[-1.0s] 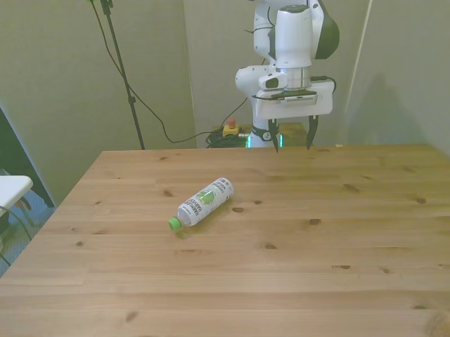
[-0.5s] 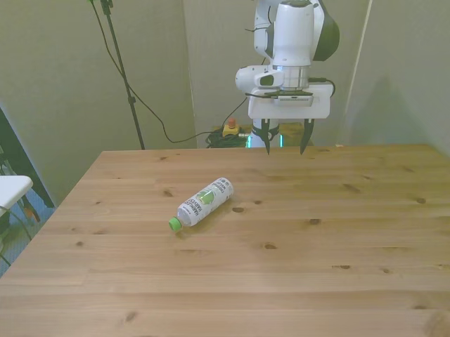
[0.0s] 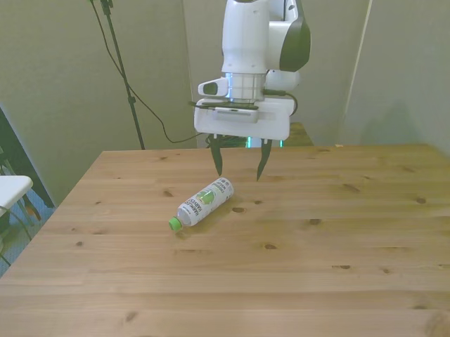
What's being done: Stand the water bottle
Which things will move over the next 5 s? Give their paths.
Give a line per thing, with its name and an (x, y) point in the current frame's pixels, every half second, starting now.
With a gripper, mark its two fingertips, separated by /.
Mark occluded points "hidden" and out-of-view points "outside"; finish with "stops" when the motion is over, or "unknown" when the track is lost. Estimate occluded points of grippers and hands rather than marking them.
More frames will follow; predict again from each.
white bottle with green cap: (203, 203) (203, 203) (203, 203) (203, 203) (203, 203) (205, 204) (215, 205) (234, 198) (234, 194) (230, 210) (220, 241)
gripper: (224, 171)/(258, 176) (195, 198)/(227, 207) (174, 205)/(202, 217) (170, 220)/(196, 233) (170, 223)/(195, 236) (174, 225)/(193, 235) (184, 227)/(194, 232) (218, 200)/(227, 203) (212, 179)/(220, 183) (203, 186)/(211, 191) (194, 206)/(201, 213)

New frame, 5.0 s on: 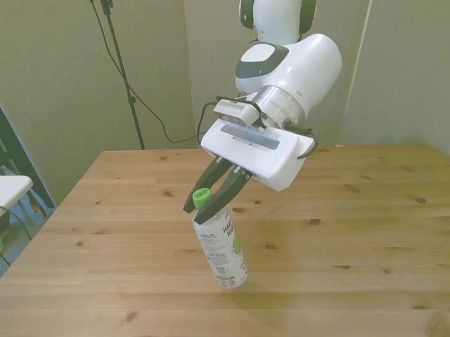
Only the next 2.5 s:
white bottle with green cap: (220, 241) (222, 266) (223, 268) (227, 271) stops
gripper: (194, 206)/(201, 213) (198, 236)/(205, 245) (198, 236)/(204, 245) (204, 228)/(217, 243) (239, 179)/(271, 195) (252, 155)/(286, 165)

